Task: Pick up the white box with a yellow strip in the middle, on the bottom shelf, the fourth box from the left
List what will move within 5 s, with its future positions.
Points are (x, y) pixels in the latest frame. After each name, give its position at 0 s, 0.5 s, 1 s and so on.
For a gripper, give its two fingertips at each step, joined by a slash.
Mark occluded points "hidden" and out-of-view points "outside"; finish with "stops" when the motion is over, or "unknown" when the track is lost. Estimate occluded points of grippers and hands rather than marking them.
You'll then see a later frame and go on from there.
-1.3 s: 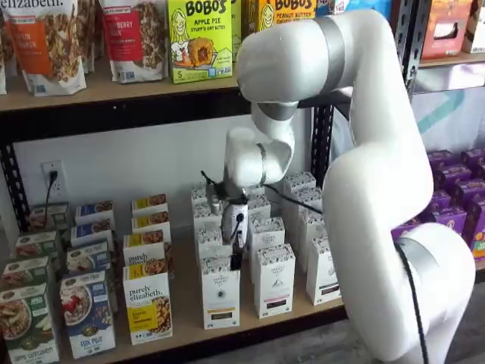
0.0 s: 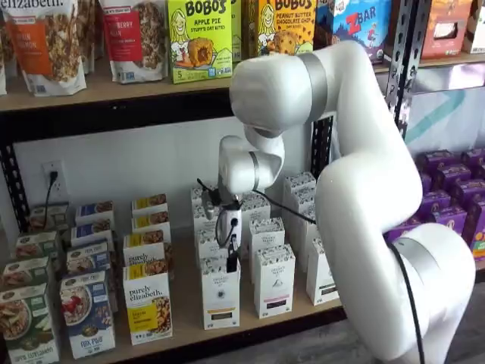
white box with yellow strip: (221, 293) (221, 293) (221, 293) (221, 293) (221, 293) (221, 293) (221, 293) (221, 295) (220, 298) (224, 301) (233, 307)
gripper: (231, 267)/(224, 246) (233, 269)/(226, 248) (235, 272)/(228, 252) (233, 277)/(226, 257) (232, 281)/(225, 261) (230, 282)/(225, 265) (228, 283)/(223, 266) (226, 282)/(222, 269) (225, 284)/(222, 271) (229, 285)/(225, 272) (239, 292)/(234, 278)

